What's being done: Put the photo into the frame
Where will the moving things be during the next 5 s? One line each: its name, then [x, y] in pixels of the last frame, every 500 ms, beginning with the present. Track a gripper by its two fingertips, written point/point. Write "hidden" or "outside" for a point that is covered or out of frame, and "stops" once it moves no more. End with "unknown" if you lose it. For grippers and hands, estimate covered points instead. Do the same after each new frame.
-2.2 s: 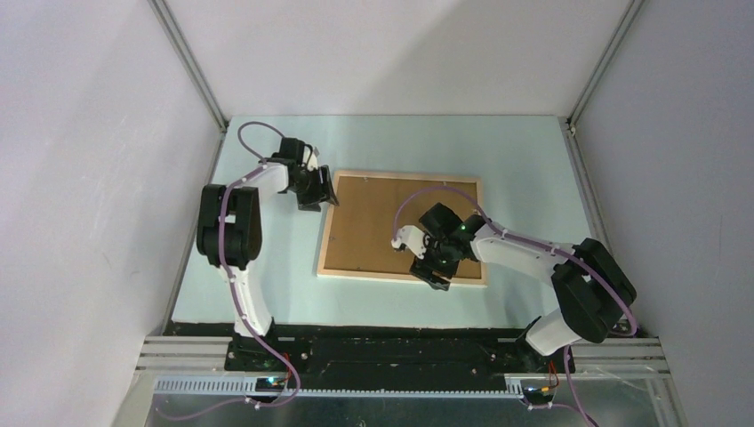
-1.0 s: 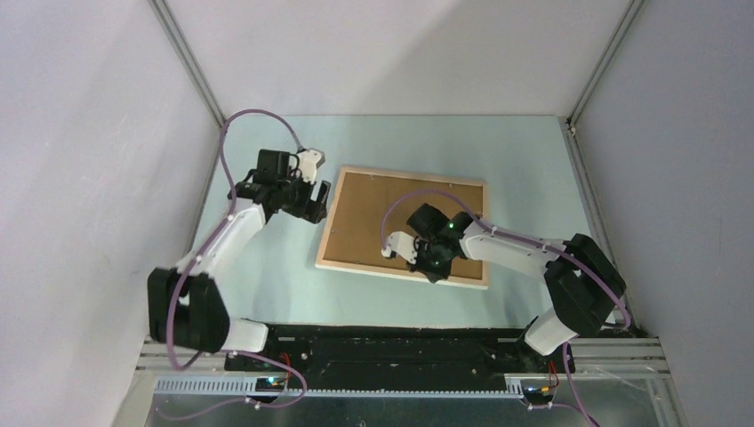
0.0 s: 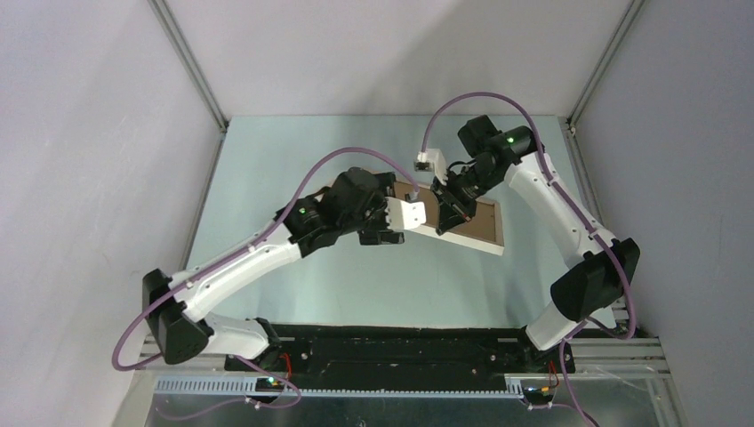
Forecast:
wooden picture frame with photo: [412, 209] [415, 208] [416, 204] [415, 203] [399, 199] [381, 191] [362, 175] [352, 168] [355, 171] [371, 187] [382, 199]
robot's left gripper: [380, 186]/[386, 224] [398, 200]/[398, 223] [401, 207]/[400, 215] [399, 199]/[399, 207] [397, 184]/[400, 192] [381, 167]/[386, 173] [356, 145]/[362, 148] [339, 136]/[345, 136] [325, 143]/[331, 141] [330, 184]/[336, 181] [341, 203]/[346, 199]
robot's right gripper: [439, 229]/[439, 229] [445, 226]/[445, 225] [447, 220]/[450, 213] [467, 190]/[480, 175] [491, 166]/[510, 157] [494, 166]/[513, 158] [492, 170]/[510, 165] [486, 177]/[502, 173] [470, 188]/[484, 186] [452, 200]/[465, 199] [446, 210]/[460, 211]

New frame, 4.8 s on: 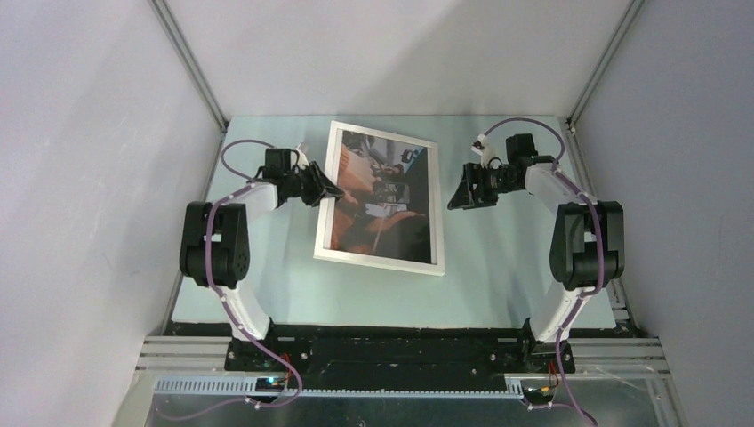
wooden picture frame with photo: [381, 197] [387, 205] [389, 208] [390, 211] [394, 213] [406, 216] [421, 220] [435, 223] [435, 223] [435, 223] [427, 229]
robot's left gripper: [338, 199]/[343, 195] [343, 216]/[353, 208] [339, 217]/[358, 203] [327, 222]/[350, 210] [329, 224]/[352, 215] [372, 248]/[394, 245] [393, 272]/[413, 274] [358, 185]/[384, 187] [346, 176]/[370, 171] [355, 181]/[377, 173] [348, 196]/[369, 192]
robot's right gripper: [449, 207]/[462, 207] [446, 213]/[459, 214] [447, 214]/[461, 215] [449, 214]/[463, 215] [455, 217]/[471, 215] [479, 216]/[498, 214] [491, 216]/[512, 213] [500, 237]/[521, 228] [508, 269]/[526, 256] [514, 271]/[532, 258] [517, 266]/[536, 255]

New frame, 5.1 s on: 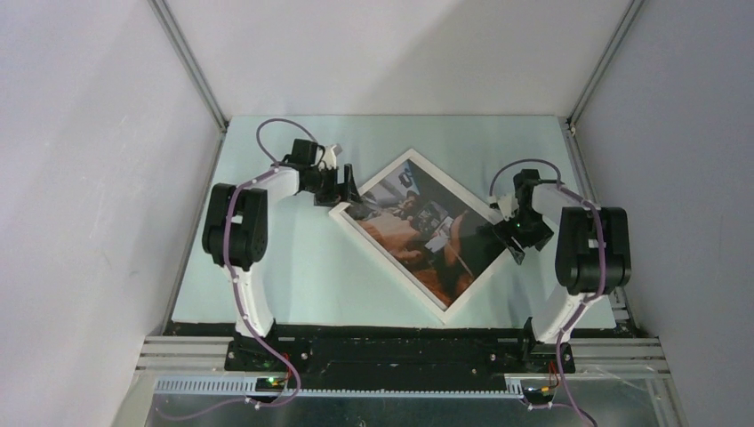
wooden picture frame with photo: [425, 230] [412, 225] [407, 222] stops
robot's left gripper: [342, 206]/[363, 204] [330, 235]/[352, 233] [327, 251]/[349, 248] [298, 224]/[326, 224] [262, 192]/[295, 192] [239, 190]/[277, 190] [222, 201]/[264, 201] [240, 218]/[278, 220] [235, 216]/[275, 218] stops
robot's right gripper: [517, 261]/[536, 249] [499, 203]/[518, 193] [479, 186]/[498, 176] [501, 190]/[527, 183] [521, 183]/[558, 178] [523, 198]/[562, 192] [515, 220]/[553, 214] [520, 222]/[558, 217] [526, 228]/[565, 223] stops

